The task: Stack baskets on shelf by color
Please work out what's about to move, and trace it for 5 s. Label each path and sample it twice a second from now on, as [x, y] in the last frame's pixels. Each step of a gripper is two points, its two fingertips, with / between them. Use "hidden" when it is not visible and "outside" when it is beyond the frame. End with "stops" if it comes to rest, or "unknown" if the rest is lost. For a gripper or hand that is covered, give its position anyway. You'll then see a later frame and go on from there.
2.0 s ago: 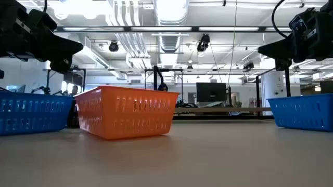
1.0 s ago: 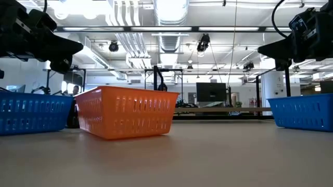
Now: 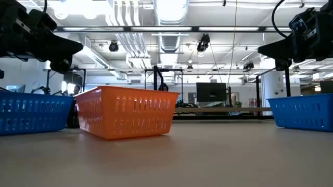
orange plastic basket: hidden hidden hidden hidden hidden hidden hidden hidden [140, 78] [183, 85] [187, 92]
robot's left gripper: [82, 53]/[82, 53] [82, 53]/[82, 53] [84, 41]/[84, 41] [94, 25]/[94, 25] [119, 58]/[119, 58] [128, 93]/[130, 97] [115, 106]/[116, 112] [116, 108]/[116, 108] [145, 42]/[145, 42] [190, 76]/[190, 76] [184, 90]/[184, 90]

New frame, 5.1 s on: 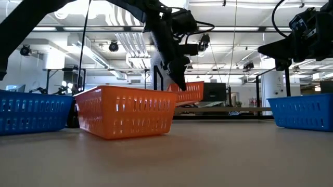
orange plastic basket: [186, 94] [184, 98] [184, 98] [181, 98] stops
robot's left gripper: [184, 90]/[184, 90] [178, 74]/[181, 75] [239, 77]/[241, 77] [246, 103]/[246, 103] [254, 76]/[254, 76] [200, 66]/[200, 67] [187, 81]/[187, 86] [184, 94]/[184, 96] [194, 88]/[194, 88] [192, 88]/[193, 88] [183, 59]/[185, 59]

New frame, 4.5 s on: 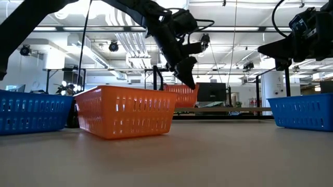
robot's left gripper: [192, 88]/[193, 88] [183, 59]/[185, 59] [144, 58]/[146, 57] [155, 77]/[160, 76] [161, 76]/[161, 76] [160, 76]/[160, 76] [157, 77]/[157, 77] [151, 78]/[155, 79] [138, 58]/[140, 58] [105, 81]/[108, 79] [93, 114]/[97, 115]

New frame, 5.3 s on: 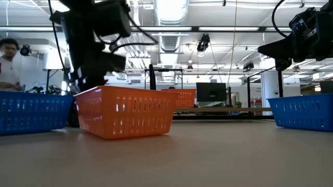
black plastic basket: [87, 111] [172, 38] [198, 56] [219, 80] [215, 97] stops
robot's left gripper: [99, 113]/[99, 113] [180, 16]/[180, 16] [234, 49]/[234, 49] [231, 79]/[231, 79] [225, 80]/[228, 82] [224, 52]/[230, 53] [198, 55]/[203, 52] [165, 62]/[170, 61] [163, 66]/[168, 66] [163, 67]/[168, 66] [161, 70]/[166, 69]
robot's right gripper: [262, 70]/[262, 70] [262, 70]/[262, 70] [262, 70]/[262, 70] [262, 70]/[262, 70] [262, 70]/[262, 70] [262, 70]/[262, 70] [262, 69]/[262, 69] [259, 51]/[259, 51] [226, 76]/[227, 78] [206, 95]/[206, 94] [210, 103]/[210, 103]

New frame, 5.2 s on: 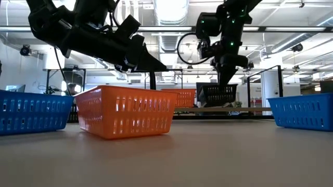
blue plastic basket: [307, 112] [307, 112] [307, 112] [307, 112] [307, 112] [307, 112] [290, 89] [259, 59] [246, 70] [250, 85] [252, 92]
robot's left gripper: [162, 69]/[166, 69] [162, 69]/[166, 69] [162, 69]/[166, 68] [162, 69]/[166, 68] [162, 74]/[166, 74] [163, 76]/[167, 76] [163, 76]/[167, 76] [163, 74]/[168, 74] [164, 70]/[169, 70] [165, 68]/[170, 67] [165, 68]/[170, 66]
robot's right gripper: [216, 99]/[216, 99] [216, 103]/[216, 103] [215, 91]/[214, 90] [248, 64]/[248, 66] [296, 84]/[298, 88] [289, 116]/[294, 121] [306, 125]/[305, 125] [261, 55]/[261, 55] [252, 80]/[252, 80] [259, 96]/[259, 96] [253, 105]/[253, 105]

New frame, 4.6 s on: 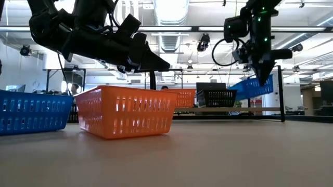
blue plastic basket: [251, 88] [252, 93] [252, 98] stops
robot's left gripper: [165, 68]/[170, 67] [165, 67]/[170, 66] [165, 67]/[170, 66] [166, 65]/[171, 63] [165, 62]/[168, 61] [121, 35]/[125, 24] [34, 55]/[36, 44] [79, 54]/[83, 43] outside [144, 75]/[155, 69] [147, 101]/[155, 101]
robot's right gripper: [257, 99]/[257, 99] [254, 106]/[253, 105] [254, 96]/[252, 95] [252, 81]/[252, 81] [251, 72]/[251, 72] [230, 93]/[230, 93] [219, 87]/[219, 88] [242, 73]/[239, 73] outside outside outside

